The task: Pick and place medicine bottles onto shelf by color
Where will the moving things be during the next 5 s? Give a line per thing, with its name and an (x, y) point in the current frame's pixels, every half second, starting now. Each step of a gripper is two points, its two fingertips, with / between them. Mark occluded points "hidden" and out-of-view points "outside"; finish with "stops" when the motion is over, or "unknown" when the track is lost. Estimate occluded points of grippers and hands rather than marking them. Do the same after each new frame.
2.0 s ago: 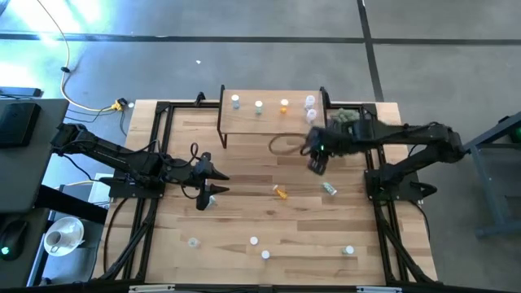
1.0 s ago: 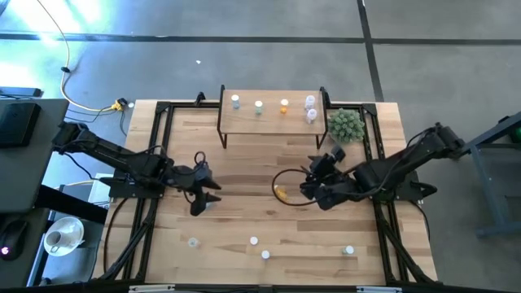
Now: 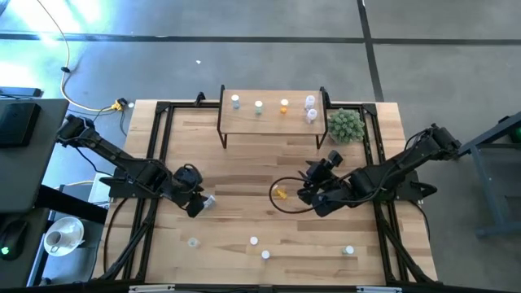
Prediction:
blue medicine bottle: (209, 202) (209, 202) (209, 202) (209, 201) (219, 202) (236, 201) (245, 197) (247, 193) stops
robot's left gripper: (204, 191)/(207, 199) (206, 194)/(210, 202) (205, 198)/(209, 206) (205, 199)/(209, 204) (215, 202)/(217, 205) (238, 202)/(239, 206) (253, 192)/(253, 197) stops
robot's right gripper: (299, 171)/(306, 162) (299, 171)/(306, 162) (299, 171)/(306, 162) (299, 171)/(306, 162) (298, 171)/(304, 163) (293, 175)/(299, 166) (286, 182)/(290, 172) (272, 196)/(274, 184) (257, 205)/(258, 193) (248, 200)/(249, 188) (247, 198)/(248, 187)

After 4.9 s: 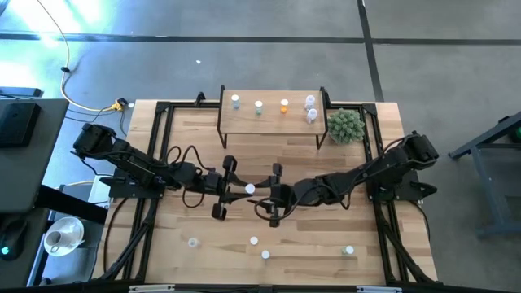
blue medicine bottle: (249, 190) (250, 188) (251, 189) (252, 189) (252, 187) (252, 184) (251, 182) (250, 180) stops
robot's left gripper: (254, 188)/(253, 194) (254, 187)/(253, 193) (254, 187)/(253, 193) (255, 187)/(254, 193) (256, 182)/(254, 195) (251, 178)/(251, 191) (239, 173)/(240, 186) (237, 161)/(239, 174) (250, 170)/(250, 182) stops
robot's right gripper: (247, 199)/(248, 187) (245, 194)/(247, 182) (243, 191)/(245, 184) (244, 191)/(245, 185) (245, 191)/(246, 186) stops

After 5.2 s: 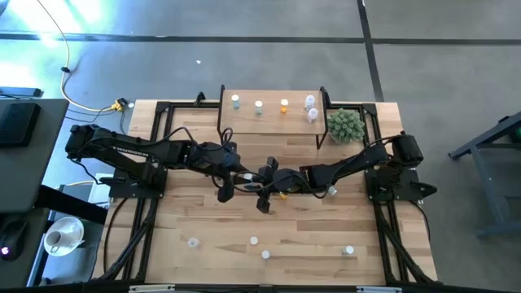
blue medicine bottle: (248, 177) (247, 174) (239, 157) (230, 112) (229, 106) (234, 110) stops
robot's left gripper: (251, 173)/(251, 179) (251, 169)/(251, 174) (246, 153)/(247, 159) (233, 109)/(236, 113) (229, 102)/(232, 105) (234, 109)/(238, 113) (234, 109)/(238, 113) (233, 109)/(237, 114) (232, 108)/(239, 115) (230, 103)/(237, 111) (217, 111)/(225, 119)
robot's right gripper: (245, 187)/(246, 183) (249, 186)/(252, 176) (259, 186)/(261, 175) (264, 193)/(267, 182) stops

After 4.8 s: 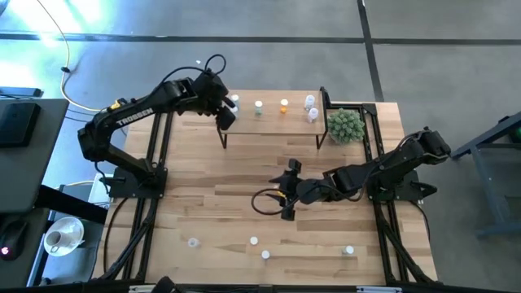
robot's left gripper: (221, 105)/(228, 113) (217, 126)/(223, 135) (226, 160)/(228, 170) (227, 184)/(227, 195) stops
robot's right gripper: (267, 194)/(269, 183) (272, 198)/(274, 186) (291, 198)/(294, 187) (319, 221)/(322, 210) (341, 242)/(344, 231) (348, 252)/(350, 240) (352, 257)/(355, 246) (349, 256)/(352, 245) (347, 254)/(351, 244) stops

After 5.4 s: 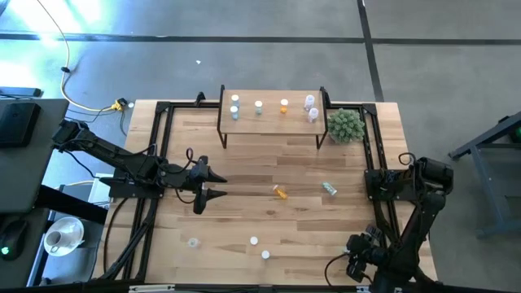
green medicine bottle: (348, 251) (348, 251) hidden hidden (278, 193) (269, 143) (266, 105) hidden hidden hidden hidden
robot's right gripper: (346, 252)/(350, 243) (346, 251)/(349, 244) (338, 244)/(341, 238) (317, 226)/(320, 220) (284, 201)/(285, 194) (266, 146)/(269, 140) (267, 102)/(272, 97) (254, 114)/(258, 109) (255, 121)/(258, 115) stops

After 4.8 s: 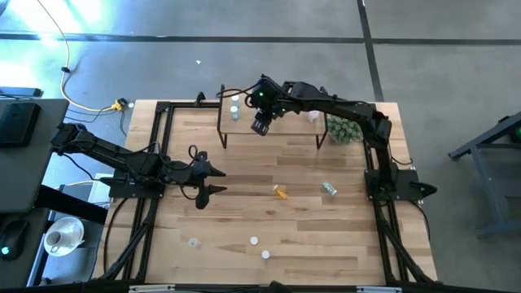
robot's right gripper: (257, 118)/(260, 114) (256, 117)/(259, 112) (257, 116)/(260, 110) (257, 116)/(261, 110) (262, 117)/(266, 111) (276, 153)/(277, 145) (285, 170)/(286, 162) (288, 184)/(289, 177) (295, 193)/(295, 186) (279, 195)/(281, 188) (275, 192)/(279, 184)

